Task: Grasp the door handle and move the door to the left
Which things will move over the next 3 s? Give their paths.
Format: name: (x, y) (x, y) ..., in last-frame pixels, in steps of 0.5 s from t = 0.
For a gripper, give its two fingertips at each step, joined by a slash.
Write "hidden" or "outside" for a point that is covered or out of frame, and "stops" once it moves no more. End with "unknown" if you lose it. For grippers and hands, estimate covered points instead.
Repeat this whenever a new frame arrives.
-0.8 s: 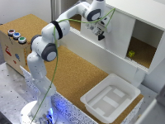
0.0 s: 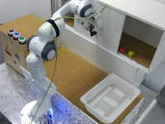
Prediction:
white sliding cabinet door: (97, 22) (93, 20) (89, 18) (85, 16) (83, 15) stops
gripper: (93, 27)/(91, 26) (89, 25)/(87, 24) (84, 22)/(82, 21) (81, 21)/(79, 20) (81, 21)/(75, 19) (80, 21)/(72, 18) (78, 23)/(71, 20)

